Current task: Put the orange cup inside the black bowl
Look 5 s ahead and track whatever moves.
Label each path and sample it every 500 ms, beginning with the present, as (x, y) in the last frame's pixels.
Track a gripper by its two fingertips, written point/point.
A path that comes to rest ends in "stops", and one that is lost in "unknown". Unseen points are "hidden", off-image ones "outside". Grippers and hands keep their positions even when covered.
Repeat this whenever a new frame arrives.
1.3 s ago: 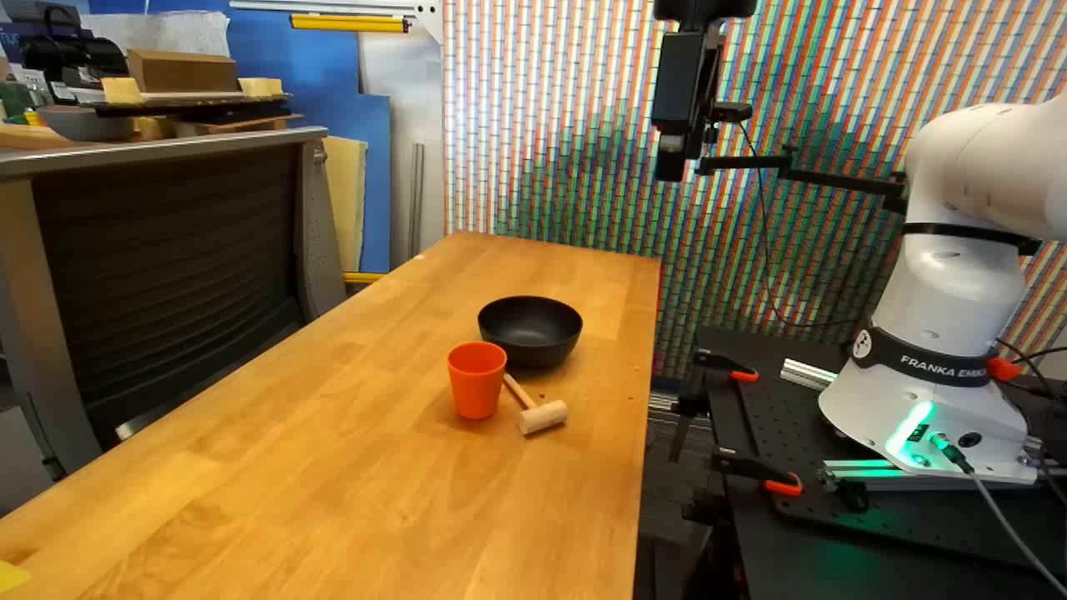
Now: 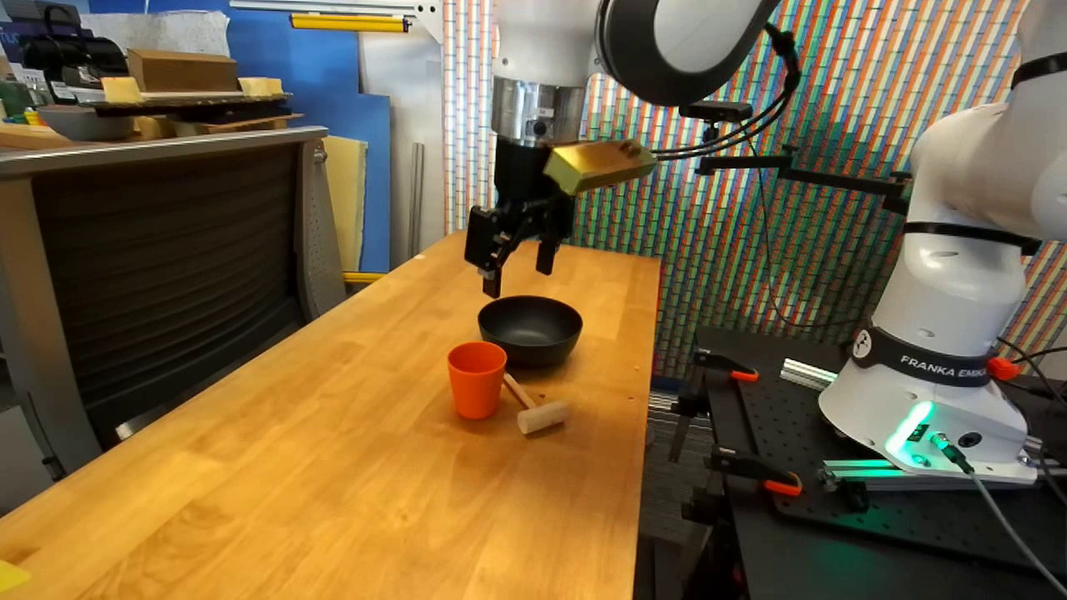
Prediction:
orange cup: (477, 380) (477, 380) (477, 380) (474, 381) (460, 370) (460, 294) (502, 269) (507, 308) (503, 334) (507, 333) (519, 336)
gripper: (540, 273)/(492, 295) (521, 302)/(472, 326) (519, 338)/(472, 361) (503, 366)/(485, 374) (489, 373)/(486, 374) (474, 284)/(471, 285) (523, 257)/(521, 258) (537, 320)/(534, 320) (526, 336)/(524, 337) (527, 327)/(511, 329) (553, 336)/(512, 349)

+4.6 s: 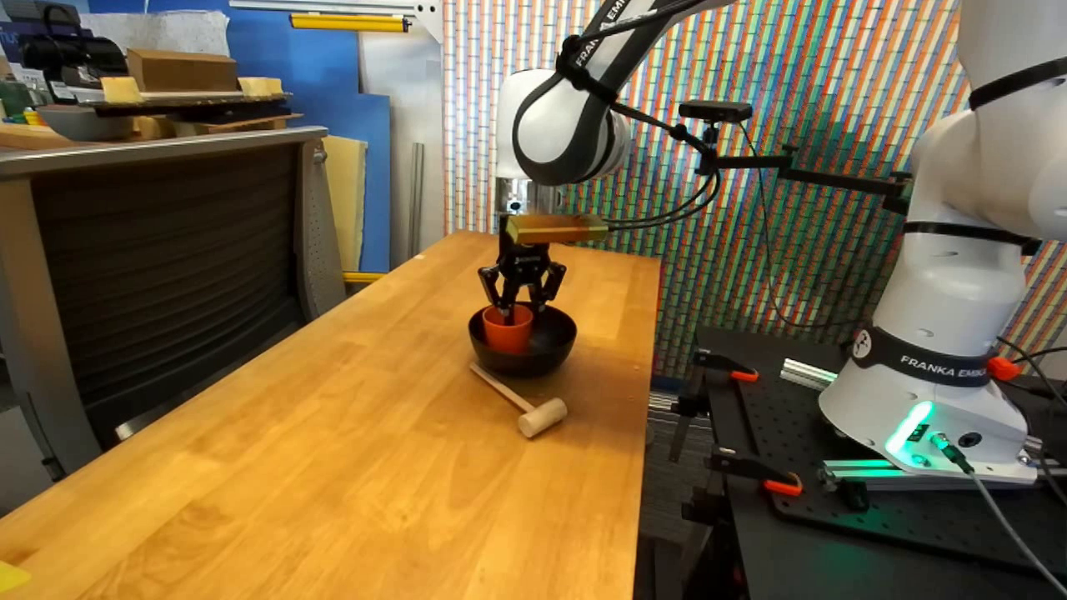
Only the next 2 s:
gripper: (532, 327)/(511, 331) (556, 337)/(511, 354) (557, 301)/(519, 332) (566, 249)/(548, 284) (579, 197)/(583, 225)

